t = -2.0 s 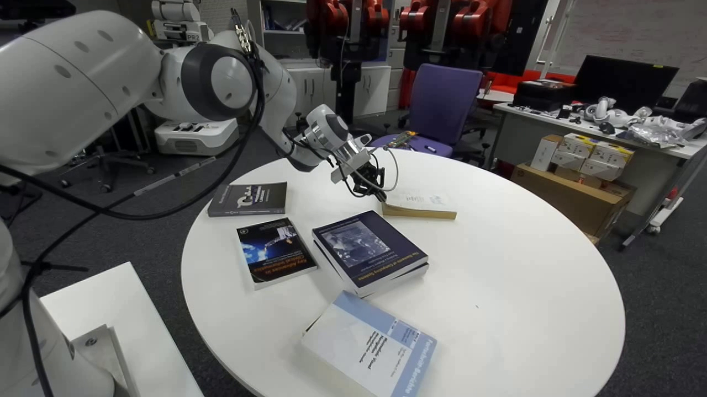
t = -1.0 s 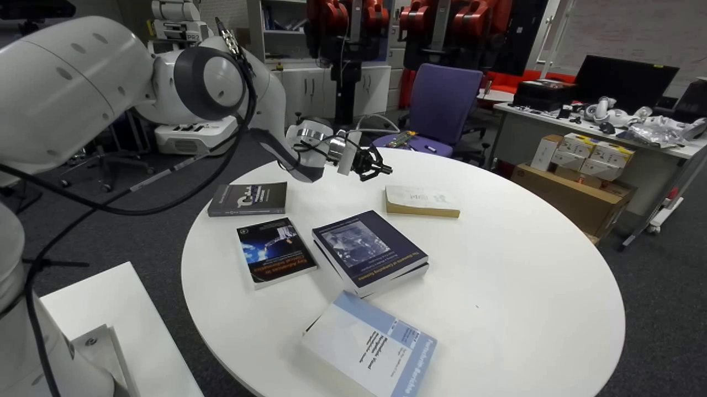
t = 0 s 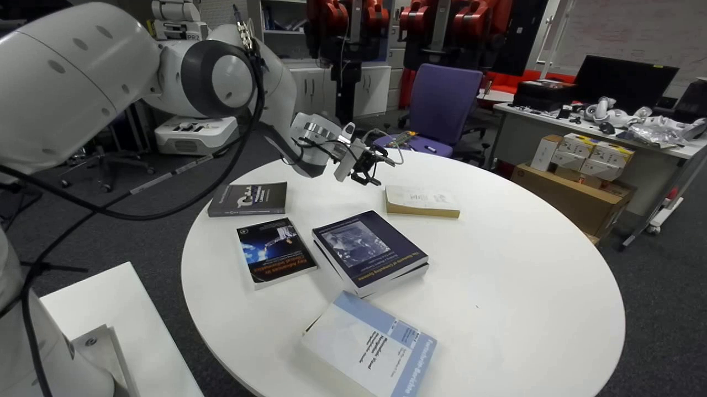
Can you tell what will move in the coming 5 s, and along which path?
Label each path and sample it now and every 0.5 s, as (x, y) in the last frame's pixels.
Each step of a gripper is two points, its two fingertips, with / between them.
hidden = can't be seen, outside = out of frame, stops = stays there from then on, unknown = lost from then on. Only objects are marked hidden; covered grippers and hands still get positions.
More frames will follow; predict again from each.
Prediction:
gripper: (393, 165)/(381, 182) (407, 191)/(387, 202) (400, 208)/(384, 208) (393, 206)/(387, 203) (400, 201)/(383, 196) (398, 201)/(376, 199) (401, 195)/(377, 200) (412, 185)/(390, 196) (416, 184)/(394, 197) (412, 184)/(390, 197) (406, 183)/(385, 195)

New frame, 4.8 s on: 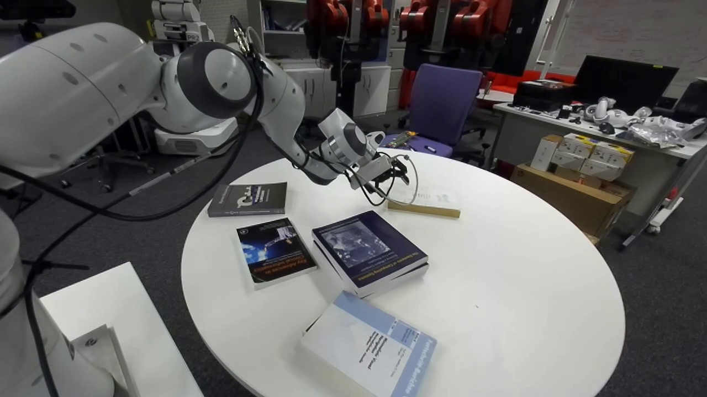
gripper: (407, 182)/(386, 195) (409, 184)/(388, 197) (414, 186)/(392, 199) (418, 188)/(396, 201) (422, 192)/(400, 205) (422, 189)/(401, 203) (422, 184)/(403, 200) (427, 179)/(411, 199) (428, 180)/(412, 200) (424, 185)/(406, 202) (418, 189)/(403, 202)

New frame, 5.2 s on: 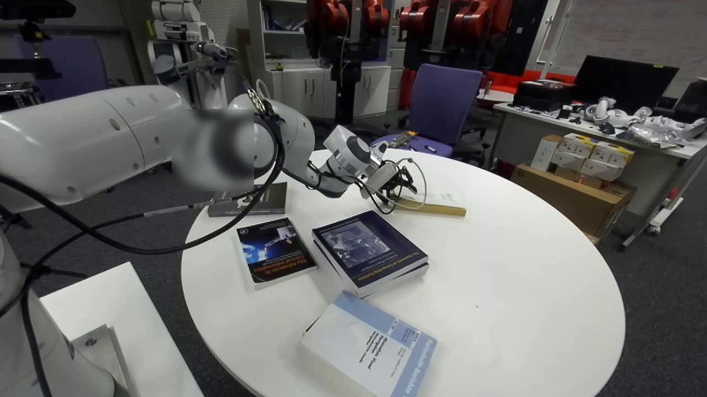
white paperback book with yellowed pages: (430, 202) (430, 202) (431, 201) (430, 201) (428, 197) (428, 183) (432, 163) (405, 159) (384, 160) (368, 165) (358, 163)
gripper: (416, 191)/(405, 200) (419, 186)/(405, 198) (418, 190)/(412, 195) (415, 193)/(415, 193) (415, 189)/(414, 189) (424, 164)/(424, 165) (432, 144)/(431, 144) (407, 143)/(407, 143) (379, 148)/(378, 148) (370, 150)/(370, 150) (365, 148)/(365, 147)

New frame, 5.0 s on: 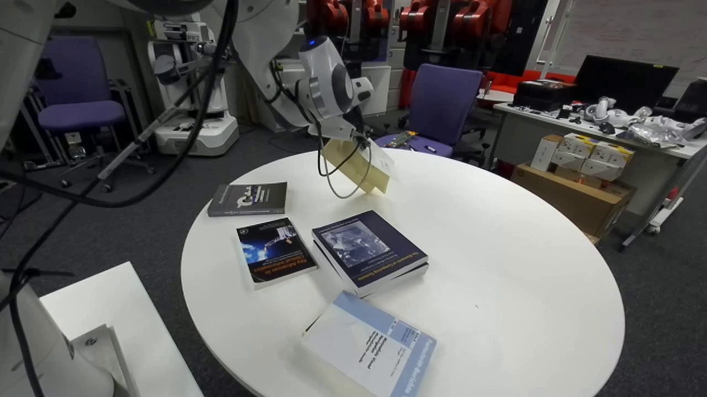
white paperback book with yellowed pages: (358, 163) (360, 156) (356, 152) (346, 154) (335, 157) (342, 166) (370, 181) (371, 200) (374, 193) (361, 195) (350, 201)
gripper: (365, 148)/(365, 147) (365, 140)/(365, 140) (362, 134)/(362, 134) (338, 142)/(338, 142) (336, 140)/(336, 140) (341, 145)/(340, 144) (364, 138)/(363, 138) (360, 153)/(360, 153) (364, 144)/(364, 145) (353, 143)/(353, 143) (342, 143)/(342, 143)

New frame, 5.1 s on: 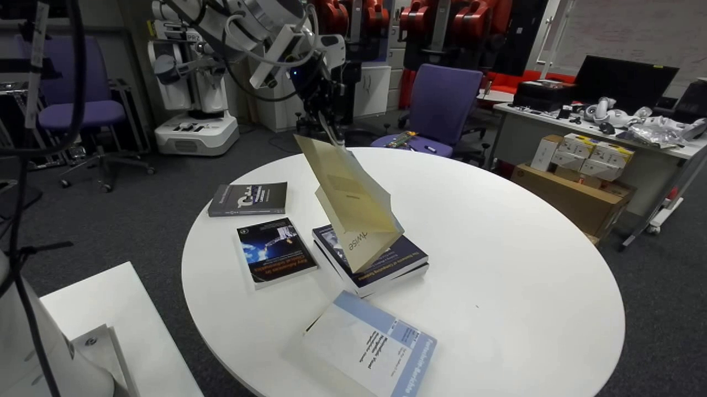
white paperback book with yellowed pages: (349, 202) (363, 230) (379, 237) (390, 230) (400, 224) (400, 226) (406, 224) (394, 247) (390, 246) (386, 240) (383, 234)
gripper: (342, 145)/(342, 146) (355, 179)/(354, 180) (371, 194)/(371, 194) (387, 184)/(387, 184) (384, 188)/(384, 188) (386, 190)/(385, 191) (387, 190)/(387, 190) (375, 213)/(375, 213) (386, 220)/(386, 221) (381, 222)/(381, 222) (364, 211)/(363, 211)

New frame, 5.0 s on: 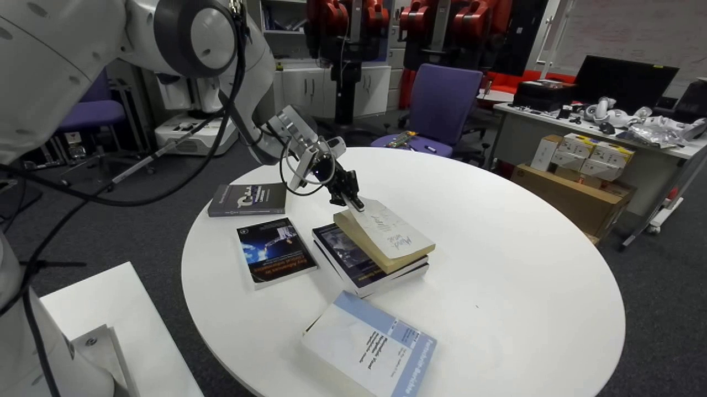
white paperback book with yellowed pages: (383, 234) (381, 237) (379, 246) (377, 245) (379, 245) (383, 245) (383, 244) (378, 242) (371, 240) stops
gripper: (364, 211)/(363, 211) (358, 219)/(358, 219) (354, 227)/(354, 227) (352, 227)/(352, 227) (352, 227)/(352, 227) (358, 225)/(358, 226) (359, 226)/(358, 226) (352, 224)/(352, 225) (347, 224)/(346, 225) (347, 223)/(344, 226) (352, 210)/(336, 224)

